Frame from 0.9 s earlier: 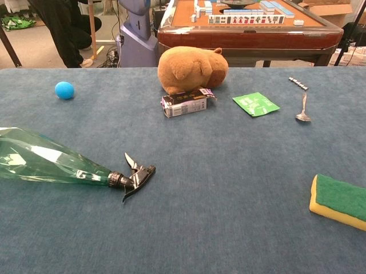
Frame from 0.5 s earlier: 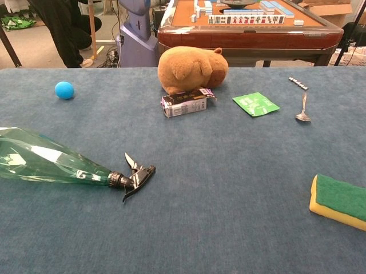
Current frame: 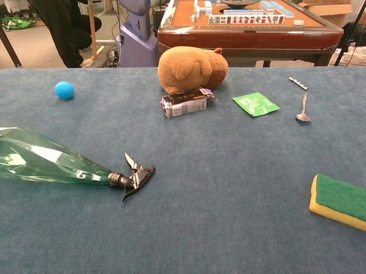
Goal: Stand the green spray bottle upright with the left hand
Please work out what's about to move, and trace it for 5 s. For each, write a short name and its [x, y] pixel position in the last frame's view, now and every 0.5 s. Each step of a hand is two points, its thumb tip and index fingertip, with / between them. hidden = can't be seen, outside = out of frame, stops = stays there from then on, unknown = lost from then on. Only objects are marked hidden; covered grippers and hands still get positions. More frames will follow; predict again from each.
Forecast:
green spray bottle: [53, 162] [53, 162] [53, 162] [53, 162] [53, 162] [52, 160] [54, 155] [76, 124] [90, 85] [85, 72] [76, 75]
left robot hand: outside outside outside [22, 171]/[77, 108] [63, 179]/[114, 135] [60, 183]/[101, 152] [62, 181]/[92, 156] [89, 140]/[104, 106] [100, 78]/[100, 46] [91, 64]/[88, 35] [80, 76]/[75, 43]

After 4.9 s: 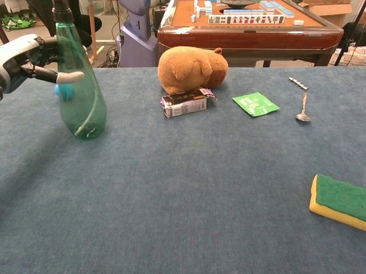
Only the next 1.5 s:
green spray bottle: [78, 74] [71, 77] stops
left robot hand: [82, 75]/[78, 43] [70, 82]/[65, 43] [34, 84]/[34, 42] outside

